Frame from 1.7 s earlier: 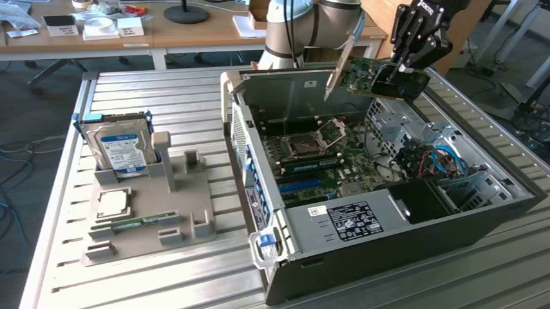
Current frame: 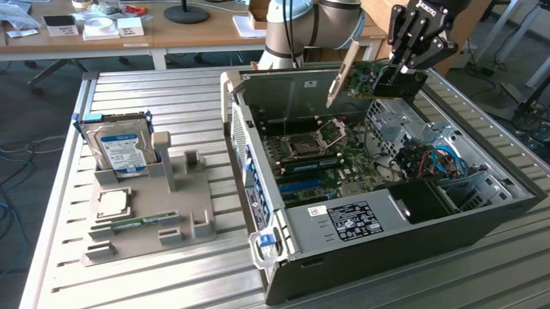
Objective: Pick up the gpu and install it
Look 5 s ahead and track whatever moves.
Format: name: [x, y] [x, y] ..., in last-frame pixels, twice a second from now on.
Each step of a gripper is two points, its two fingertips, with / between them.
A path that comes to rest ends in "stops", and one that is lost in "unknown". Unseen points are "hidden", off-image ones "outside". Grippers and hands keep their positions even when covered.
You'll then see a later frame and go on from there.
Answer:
green graphics card with black fan: [379, 80] [379, 81] [379, 81] [380, 83] [380, 84] [380, 85] [381, 86] [380, 88] [378, 90] stops
gripper: [389, 76]/[394, 82] [389, 76]/[395, 82] [389, 77]/[395, 83] [389, 78]/[396, 84] [389, 79]/[396, 84] [389, 79]/[396, 84] [389, 80]/[397, 86] [389, 82]/[396, 87] [388, 83]/[395, 89] [387, 85]/[393, 91] [384, 87]/[391, 92]

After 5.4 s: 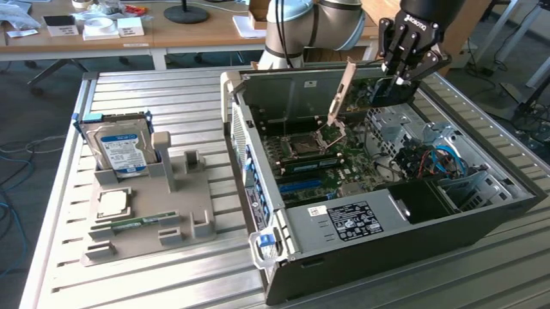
green graphics card with black fan: [375, 92] [372, 94] [369, 97] [365, 100] [365, 100] [364, 101] [362, 102] [360, 104] [359, 105] stops
gripper: [384, 87]/[390, 93] [383, 88]/[389, 94] [378, 92]/[384, 98] [375, 95]/[380, 101] [374, 95]/[380, 101] [373, 96]/[378, 102] [371, 96]/[377, 102] [370, 97]/[376, 103] [369, 100]/[375, 106] stops

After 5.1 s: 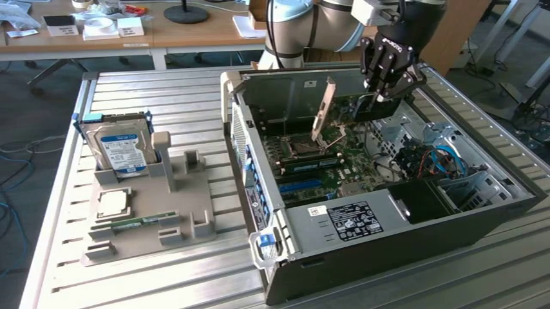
green graphics card with black fan: [356, 108] [355, 110] [354, 111] [353, 112] [353, 114] [353, 116] [352, 118] [351, 121] stops
gripper: [367, 103]/[373, 109] [367, 103]/[373, 109] [366, 105]/[372, 111] [365, 107]/[371, 113] [365, 108]/[371, 114] [364, 110]/[369, 116] [363, 113]/[368, 119] [363, 114]/[368, 120] [361, 117]/[366, 123] stops

